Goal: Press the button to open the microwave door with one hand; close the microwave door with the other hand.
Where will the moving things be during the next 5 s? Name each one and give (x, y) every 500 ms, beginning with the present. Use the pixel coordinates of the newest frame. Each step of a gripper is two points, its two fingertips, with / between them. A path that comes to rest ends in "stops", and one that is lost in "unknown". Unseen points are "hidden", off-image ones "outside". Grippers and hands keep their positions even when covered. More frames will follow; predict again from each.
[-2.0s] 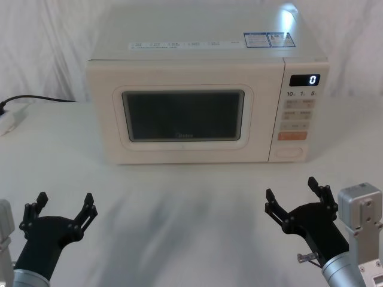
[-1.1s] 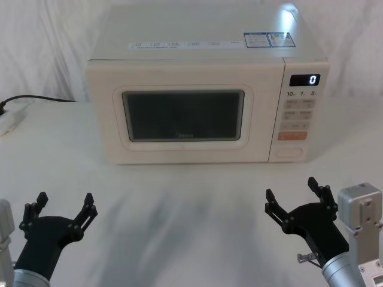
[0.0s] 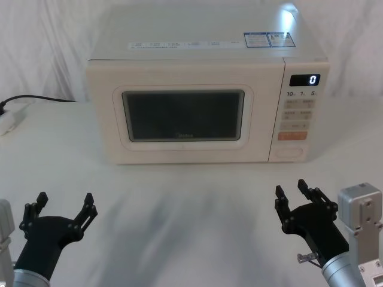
robot's right gripper: (278, 183)/(298, 178) (288, 183)/(291, 182) (289, 183)/(290, 183) (295, 178)/(296, 177) (296, 168)/(297, 168) (292, 162)/(293, 162) (288, 160)/(289, 160) (286, 156)/(287, 156) (287, 150)/(288, 150) (287, 148)/(288, 148) (292, 148)/(293, 148)

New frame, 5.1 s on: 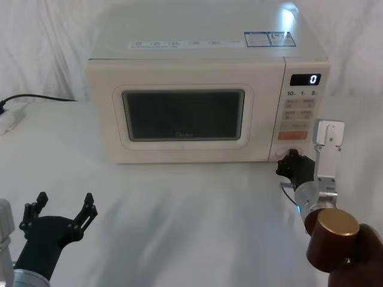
microwave door: (187, 113) (187, 113) (186, 112) (171, 143) (142, 162) (129, 167) stops
robot's right gripper: (291, 147)/(292, 147) (290, 147)/(291, 147) (287, 142)/(288, 142) (286, 140)/(287, 140) (287, 142)/(288, 142) (286, 149)/(287, 149) (289, 160)/(290, 159) (321, 152)/(323, 152) (336, 153)/(337, 153) (329, 151)/(341, 152) (319, 150)/(349, 151)

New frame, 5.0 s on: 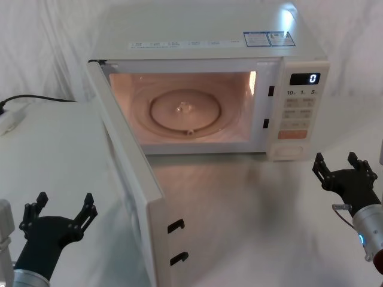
robot's left gripper: (43, 192)/(86, 193) (43, 192)/(86, 193) (45, 192)/(84, 192) (55, 192)/(74, 192) (63, 195)/(64, 195) (63, 195)/(64, 195) (54, 184)/(56, 184) (61, 193)/(62, 194) (75, 195)/(76, 196) (98, 188)/(99, 189) (115, 179)/(116, 180)

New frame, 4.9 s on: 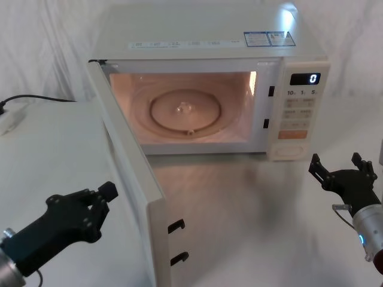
microwave door: (129, 168) (131, 167) (144, 163) (157, 157) (169, 147) (178, 138) (183, 131) (186, 124) (187, 119) (186, 116) (186, 114)
robot's left gripper: (113, 181)/(114, 182) (127, 169)/(128, 169) (144, 156)/(145, 156) (162, 135)/(163, 136) (186, 122)/(187, 122) (190, 113)/(191, 114) (198, 95)/(200, 95) (206, 91)/(207, 92) (206, 87)/(207, 88) (206, 81)/(208, 81) (205, 80)/(206, 80)

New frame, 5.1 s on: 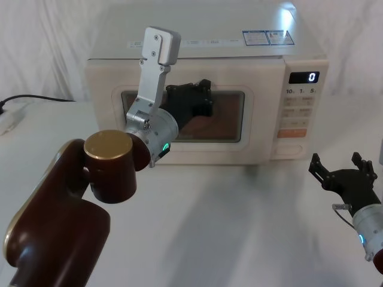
robot's left gripper: (205, 80)/(206, 80) (202, 80)/(203, 81) (199, 81)/(200, 82) (197, 80)/(198, 80) (203, 77)/(204, 77) (175, 96)/(177, 96) (119, 126)/(120, 126) (62, 164)/(72, 164) (33, 177)/(65, 177) (26, 181)/(71, 180) (26, 180)/(71, 180)

